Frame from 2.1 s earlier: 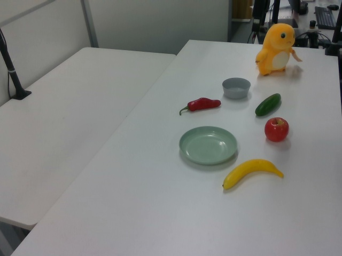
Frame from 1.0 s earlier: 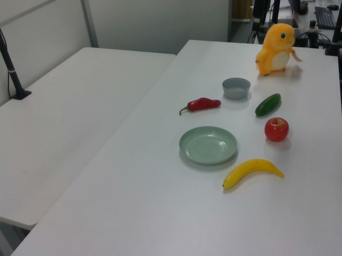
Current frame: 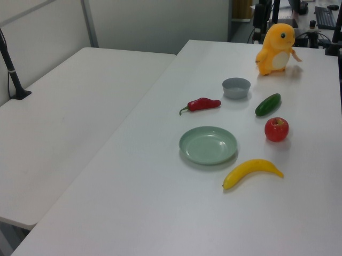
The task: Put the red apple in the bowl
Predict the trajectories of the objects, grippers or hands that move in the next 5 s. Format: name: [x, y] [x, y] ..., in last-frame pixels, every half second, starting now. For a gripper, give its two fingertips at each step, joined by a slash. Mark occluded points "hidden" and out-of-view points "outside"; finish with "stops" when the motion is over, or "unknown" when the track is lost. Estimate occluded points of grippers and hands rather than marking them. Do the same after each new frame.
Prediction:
red apple: [277, 130] [277, 130] [277, 130] [277, 130] [277, 130] [277, 130] [277, 130] [277, 130] [276, 128] [271, 103] [263, 72]
gripper: [262, 34]/[257, 40] [259, 39]/[262, 46] [264, 51]/[272, 57] [282, 70]/[291, 77] [280, 93]/[284, 102] [277, 108]/[280, 120] [276, 116]/[278, 128] [277, 120]/[280, 133] [277, 121]/[280, 132] [272, 101]/[273, 112] [270, 56]/[268, 65]

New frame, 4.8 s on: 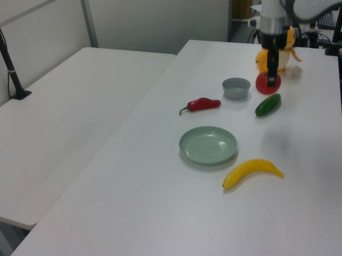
red apple: [268, 83] [258, 58] [245, 49] [234, 63] [232, 74] [232, 82] [233, 85] stops
gripper: [271, 77]/[271, 86] [264, 44]/[261, 51] [250, 44]/[246, 52] [237, 58]/[234, 66] [236, 71]/[233, 79] [236, 77]/[233, 85] [236, 75]/[233, 85] [236, 59]/[232, 68] [247, 37]/[242, 44] [264, 24]/[255, 30] [263, 32]/[257, 39]

